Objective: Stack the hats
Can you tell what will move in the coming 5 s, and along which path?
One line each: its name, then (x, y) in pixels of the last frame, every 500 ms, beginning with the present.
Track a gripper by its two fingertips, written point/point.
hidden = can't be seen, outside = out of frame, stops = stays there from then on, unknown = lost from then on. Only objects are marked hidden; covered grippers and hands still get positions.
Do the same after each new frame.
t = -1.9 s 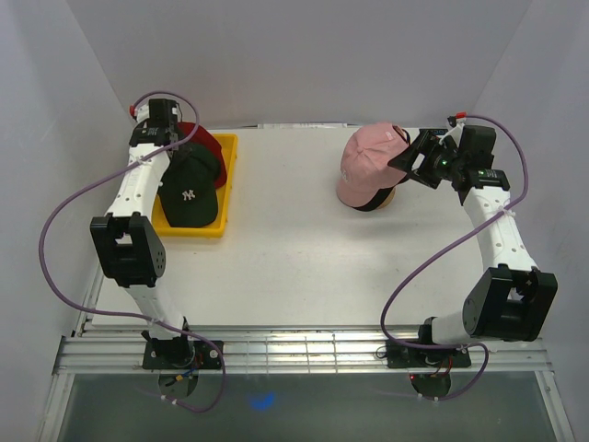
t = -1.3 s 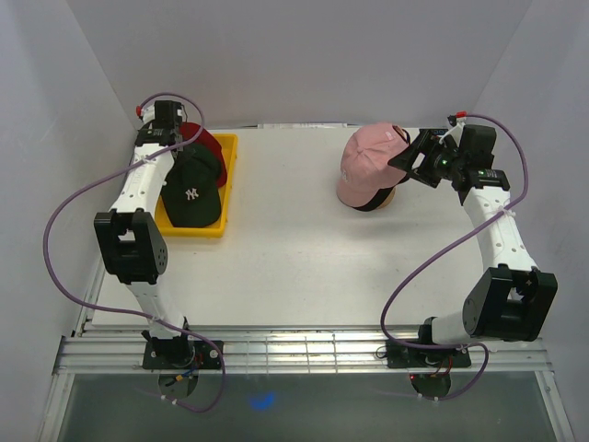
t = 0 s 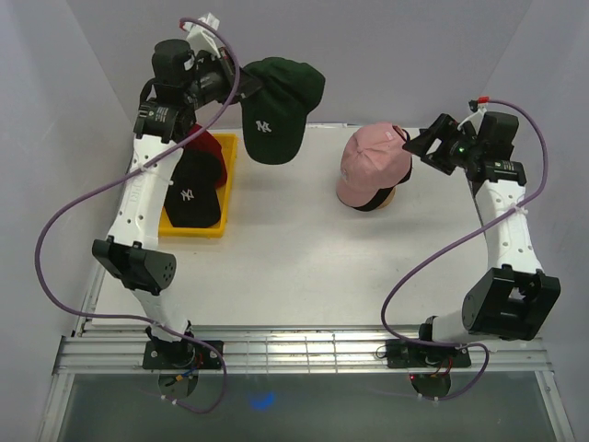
dark green NY cap: (280, 108) (360, 131) (375, 149) (371, 156) (368, 163) (369, 164) (371, 164) stops
robot's left gripper: (263, 83)/(263, 83) (340, 104)/(340, 104) (366, 126)/(366, 126) (357, 151)/(357, 151) (354, 152)/(354, 152) (361, 147)/(361, 147) (362, 157)/(362, 157) stops
robot's right gripper: (405, 145)/(421, 157) (420, 138)/(435, 152) (419, 142)/(432, 156) (420, 146)/(433, 161) (423, 136)/(437, 151) (406, 126)/(423, 137) (406, 135)/(418, 142) (407, 121)/(420, 126) (398, 129)/(407, 132) (401, 130)/(403, 131) (406, 133)/(406, 133)

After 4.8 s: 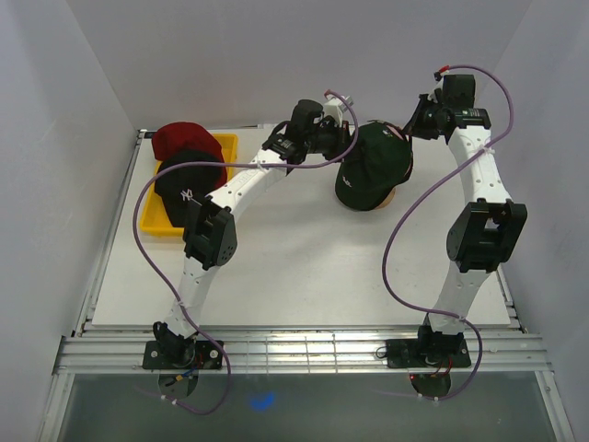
robot's left gripper: (361, 157)/(361, 157) (359, 159)/(359, 159) (348, 152)/(359, 154) (331, 147)/(343, 146) (327, 153)/(338, 150) (332, 182)/(341, 181) (335, 186)/(345, 184) (320, 183)/(335, 181) (314, 167)/(331, 164) (301, 153)/(319, 150) (188, 144)/(207, 132)
robot's right gripper: (405, 131)/(405, 131) (409, 135)/(409, 135) (415, 140)/(415, 140) (414, 141)/(414, 141) (411, 143)/(411, 143) (409, 144)/(409, 144) (409, 144)/(410, 145) (410, 136)/(416, 139) (407, 129)/(423, 138) (407, 122)/(427, 134) (424, 108)/(445, 121)

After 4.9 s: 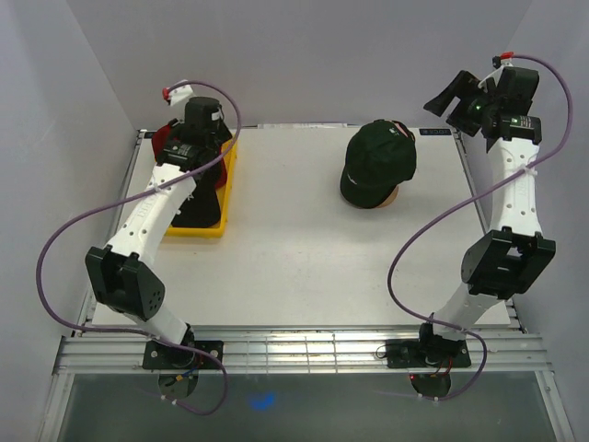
black NY cap: (189, 187) (189, 187) (189, 186) (191, 181) (201, 152) (288, 128) (332, 135) (356, 143) (361, 150) (371, 156) (373, 162)
robot's left gripper: (200, 141)/(219, 129) (170, 163)/(187, 152) (177, 171)/(191, 163) (184, 166)/(184, 166) (178, 127)/(178, 127) (267, 103)/(267, 103) (317, 116)/(317, 116) (333, 122)/(333, 122) (337, 127)/(337, 127) (347, 146)/(347, 146) (353, 155)/(353, 155)
robot's right gripper: (425, 106)/(446, 119) (416, 126)/(436, 138) (414, 128)/(433, 140) (415, 129)/(433, 140) (415, 128)/(434, 139) (414, 122)/(432, 133) (409, 113)/(424, 125) (377, 125)/(385, 140) (380, 128)/(381, 132) (394, 103)/(396, 104) (394, 119)/(395, 119)

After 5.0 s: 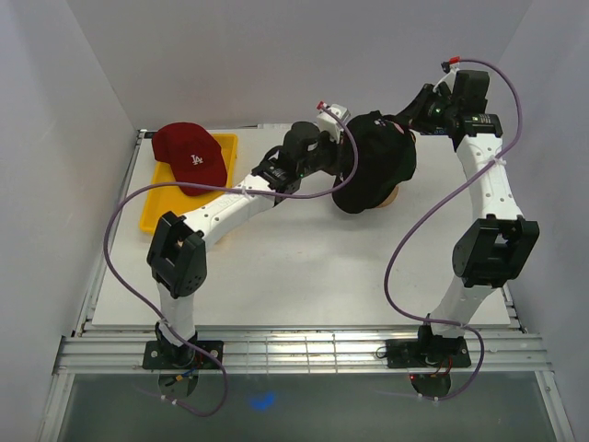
robot's left gripper: (353, 156)/(353, 156) (351, 155)/(351, 155) (358, 152)/(358, 152) (364, 145)/(364, 145) (359, 159)/(359, 159) (359, 166)/(359, 166) (369, 155)/(369, 155) (364, 167)/(367, 168) (341, 170)/(359, 173) (326, 124)/(346, 121) (343, 144)/(359, 143)
robot's right gripper: (394, 119)/(396, 120) (400, 126)/(402, 126) (406, 129)/(407, 130) (412, 130)/(413, 131) (411, 133)/(413, 134) (410, 134)/(411, 135) (413, 127)/(414, 127) (410, 133)/(411, 133) stops

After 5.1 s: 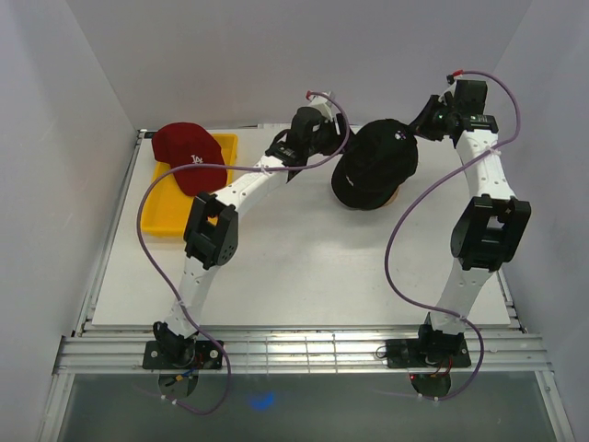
robot's left gripper: (344, 143)/(360, 142) (346, 140)/(362, 138) (344, 139)/(360, 136) (340, 138)/(358, 134) (331, 137)/(352, 132) (309, 167)/(328, 160) (305, 165)/(323, 156) (316, 173)/(329, 162) (324, 170)/(334, 160) (327, 171)/(335, 162) (333, 174)/(337, 168)
robot's right gripper: (408, 129)/(410, 130) (408, 132)/(409, 132) (409, 137)/(410, 137) (409, 142)/(410, 142) (409, 142)/(410, 143) (406, 154)/(407, 154) stops

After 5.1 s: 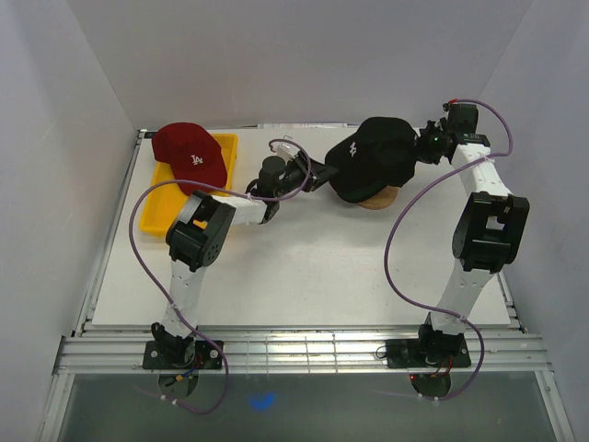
robot's left gripper: (335, 174)/(337, 171) (337, 169)/(337, 169) (333, 173)/(333, 173) (331, 175)/(331, 175) (329, 175)/(329, 175) (304, 201)/(311, 193) (300, 201)/(308, 193) (298, 191)/(307, 184) (239, 139)/(256, 128) (185, 177)/(202, 156) (169, 131)/(189, 114)
robot's right gripper: (406, 155)/(407, 155) (407, 156)/(407, 156) (408, 157)/(408, 157) (410, 157)/(410, 157) (411, 157)/(412, 158) (411, 158)/(415, 160) (415, 148)/(425, 155) (421, 140)/(433, 149) (430, 121)/(444, 133) (391, 139)/(406, 147) (391, 138)/(406, 146)

